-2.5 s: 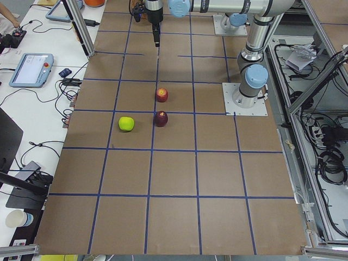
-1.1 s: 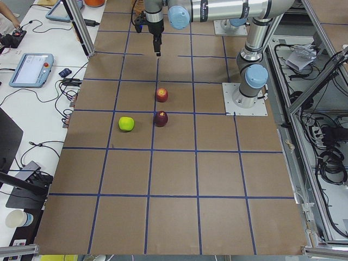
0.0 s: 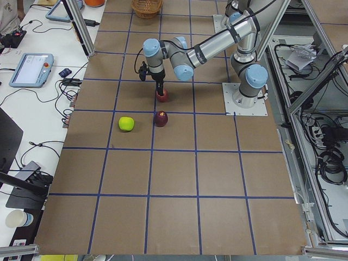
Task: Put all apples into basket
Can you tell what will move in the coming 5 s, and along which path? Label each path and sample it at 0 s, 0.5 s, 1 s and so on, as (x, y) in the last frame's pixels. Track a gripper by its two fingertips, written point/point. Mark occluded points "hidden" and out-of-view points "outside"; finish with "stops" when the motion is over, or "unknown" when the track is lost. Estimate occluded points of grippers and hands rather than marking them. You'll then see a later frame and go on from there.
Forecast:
red-yellow apple: (162, 95) (162, 95) (162, 95) (160, 91) (156, 72) (153, 59) (154, 54) stops
robot's left gripper: (162, 96)/(162, 84) (163, 98)/(162, 86) (163, 100)/(163, 88) (159, 99)/(159, 90) (154, 85)/(154, 76) (151, 60)/(150, 52) (153, 54)/(151, 46) (155, 56)/(153, 48) (147, 50)/(145, 40) (141, 59)/(142, 48) (150, 72)/(150, 61)
robot's right gripper: outside outside outside outside outside outside outside outside (159, 3)/outside (152, 18)/(156, 11) (151, 38)/(157, 31)

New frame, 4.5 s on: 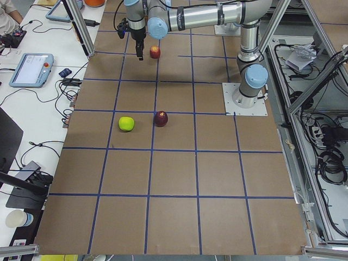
dark red apple: (161, 119) (161, 119) (161, 119) (161, 119) (161, 119) (161, 119) (160, 118) (158, 114) (157, 95) (155, 75) (153, 57)
robot's left gripper: (141, 60)/(142, 49) (150, 74)/(150, 62) (156, 100)/(156, 87) (160, 119)/(160, 104) (161, 121)/(160, 107) (162, 123)/(161, 109) (162, 123)/(162, 110) (158, 120)/(158, 109) (153, 105)/(154, 93) (154, 83)/(155, 72) (154, 61)/(154, 52)
robot's right gripper: (152, 19)/(156, 12) (151, 39)/(157, 32) (152, 50)/(159, 43) (151, 56)/(158, 49) (152, 58)/(158, 51) (152, 55)/(158, 48) (153, 57)/(159, 50) (152, 57)/(158, 50) (148, 41)/(154, 35) (150, 5)/outside outside

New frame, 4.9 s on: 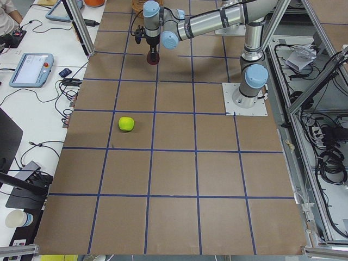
dark red apple: (153, 58) (150, 51) stops
robot's left gripper: (154, 62)/(154, 54) (152, 55)/(151, 47) (154, 53)/(152, 45) (153, 51)/(150, 41) (146, 52)/(145, 41) (138, 80)/(140, 68) (137, 113)/(137, 97) (130, 127)/(130, 111) (128, 131)/(128, 116) (124, 130)/(126, 115) (122, 131)/(124, 116)
robot's right gripper: outside (146, 0)/outside (147, 6)/(149, 0) (149, 6)/(151, 1) (148, 1)/outside outside (145, 18)/(150, 11) (144, 37)/(151, 30) (145, 48)/(151, 41) (147, 53)/(153, 46) (149, 57)/(155, 50)

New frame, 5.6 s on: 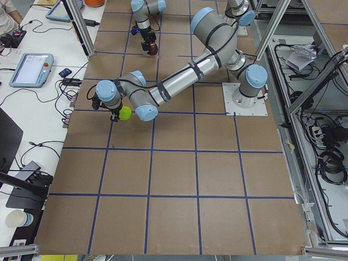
green apple: (124, 113) (129, 87) (134, 61) (142, 53) (148, 52) (152, 53) stops
robot's left gripper: (118, 119)/(121, 107) (120, 98)/(122, 87) (130, 66)/(129, 57) (140, 55)/(139, 48) (146, 56)/(145, 48) (151, 55)/(150, 47) (143, 49)/(143, 38) (141, 44)/(142, 33) (149, 47)/(150, 36) stops
robot's right gripper: (150, 55)/(155, 49) (144, 26)/(148, 20) outside outside outside outside outside outside (147, 5)/outside (144, 33)/(151, 26) (145, 49)/(151, 42)

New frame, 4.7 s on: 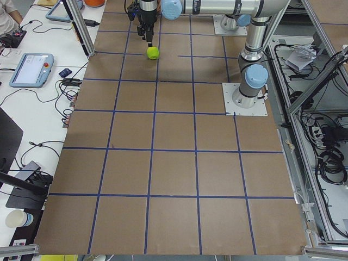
robot's right gripper: (145, 40)/(151, 33) (145, 52)/(151, 44) (149, 58)/(154, 51) (151, 62)/(155, 54) (148, 53)/(152, 47) (142, 15)/(146, 9) outside (146, 4)/outside (147, 8)/(150, 2) outside outside

